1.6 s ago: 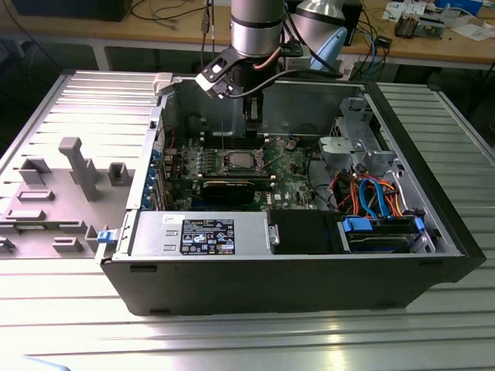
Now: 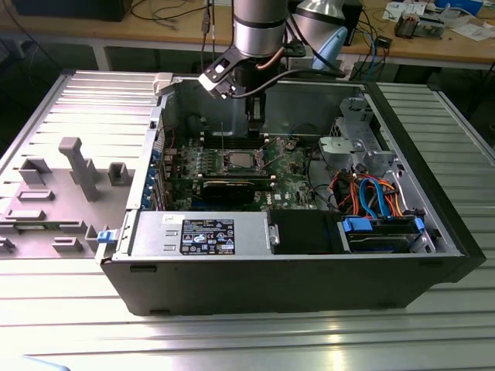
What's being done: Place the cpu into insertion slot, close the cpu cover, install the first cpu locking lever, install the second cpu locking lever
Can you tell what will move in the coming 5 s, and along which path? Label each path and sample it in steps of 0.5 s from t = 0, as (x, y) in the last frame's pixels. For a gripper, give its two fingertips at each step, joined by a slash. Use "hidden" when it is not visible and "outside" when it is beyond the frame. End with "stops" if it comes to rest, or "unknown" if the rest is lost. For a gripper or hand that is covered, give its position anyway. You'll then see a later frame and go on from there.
gripper: (252, 141)/(252, 141) (253, 141)/(253, 141) (254, 141)/(254, 141) (254, 141)/(254, 141) (255, 141)/(255, 141) (260, 141)/(260, 141) (266, 142)/(266, 141) (269, 142)/(269, 141) stops

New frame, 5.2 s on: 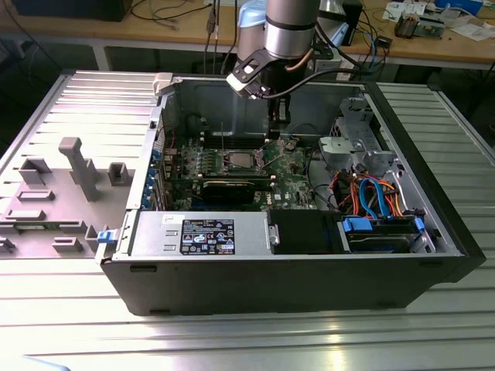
gripper: (273, 142)/(272, 142) (273, 142)/(273, 142) (273, 142)/(273, 142) (273, 142)/(273, 142) (275, 142)/(275, 142) (278, 142)/(278, 142) (280, 142)/(280, 142) (284, 143)/(284, 143) (287, 145)/(287, 144) (290, 146)/(290, 146) (293, 147)/(293, 147)

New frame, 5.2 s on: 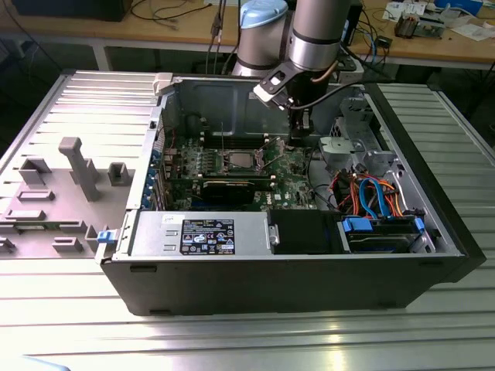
gripper: (293, 148)/(293, 148) (292, 150)/(292, 150) (287, 150)/(287, 150) (286, 150)/(286, 150) stops

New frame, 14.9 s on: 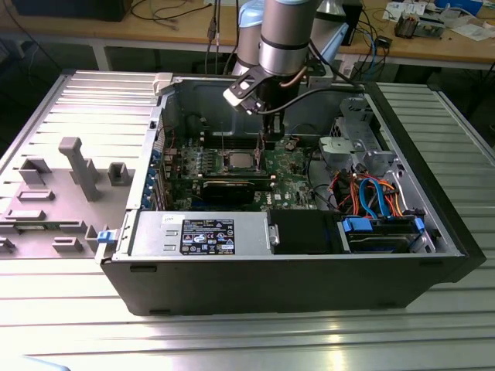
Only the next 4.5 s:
metal CPU socket cover: (259, 148) (254, 152) (248, 155) (242, 159) stops
gripper: (268, 152)/(267, 152) (267, 152)/(267, 152) (266, 152)/(266, 152) (266, 152)/(266, 152) (266, 152)/(266, 152) (261, 153)/(261, 152) (259, 153)/(259, 153) stops

